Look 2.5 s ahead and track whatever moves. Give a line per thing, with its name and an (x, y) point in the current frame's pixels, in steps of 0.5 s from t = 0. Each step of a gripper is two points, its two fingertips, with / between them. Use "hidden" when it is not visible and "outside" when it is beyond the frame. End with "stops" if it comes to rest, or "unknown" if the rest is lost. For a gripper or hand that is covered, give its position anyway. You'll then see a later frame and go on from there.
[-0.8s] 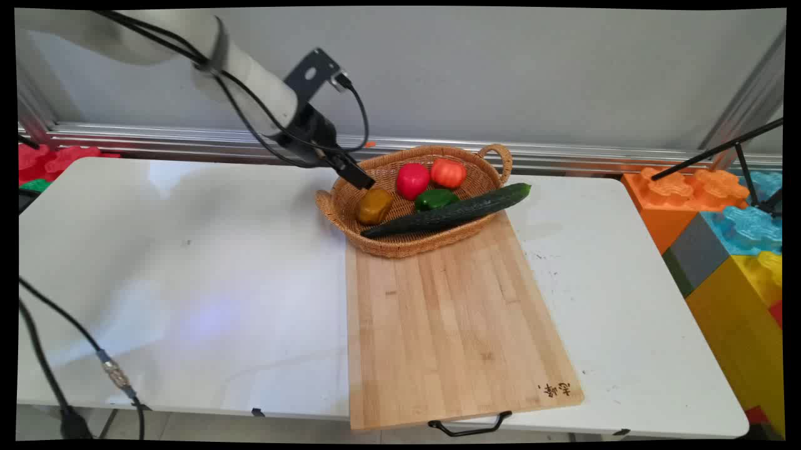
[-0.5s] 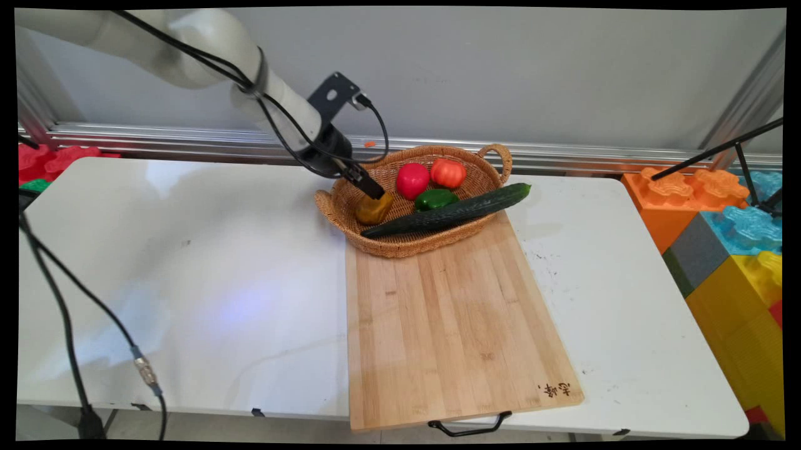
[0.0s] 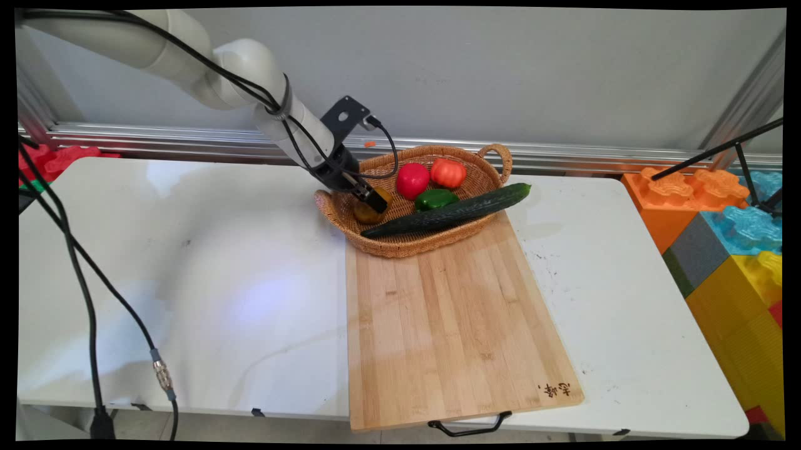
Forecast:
brown kiwi fruit: (372, 205) (378, 194) (415, 192) (444, 203) (456, 241) (468, 279)
robot gripper: (380, 210)/(379, 198) (385, 205)/(383, 193) (423, 203)/(420, 190) (452, 215)/(450, 200) (461, 257)/(462, 239) (470, 299)/(475, 277)

